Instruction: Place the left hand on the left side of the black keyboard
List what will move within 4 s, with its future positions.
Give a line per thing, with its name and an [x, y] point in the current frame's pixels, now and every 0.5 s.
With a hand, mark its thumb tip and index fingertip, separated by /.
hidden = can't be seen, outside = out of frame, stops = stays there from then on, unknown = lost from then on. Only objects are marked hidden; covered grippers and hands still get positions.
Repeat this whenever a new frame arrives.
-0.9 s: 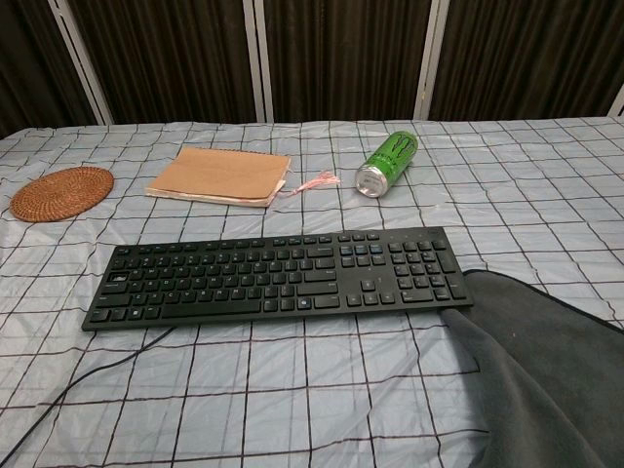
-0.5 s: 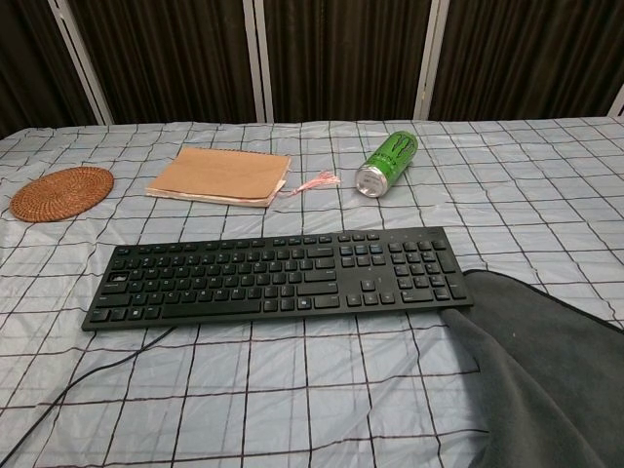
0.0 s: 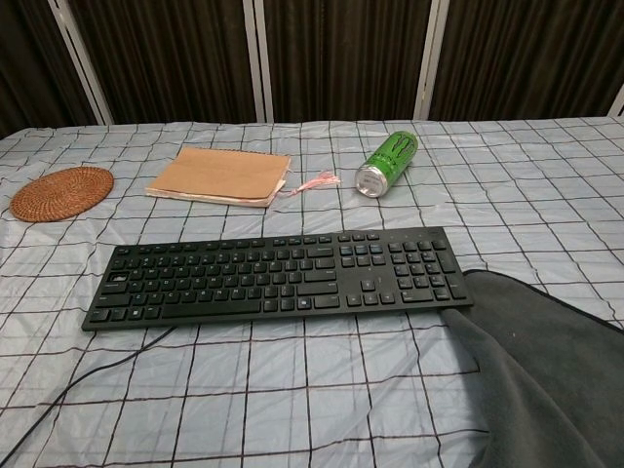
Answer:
left robot hand: outside outside [78, 207]/[132, 182] [148, 235]/[195, 215] [171, 250]/[212, 233] [174, 258]/[215, 244] [170, 261]/[212, 246] stops

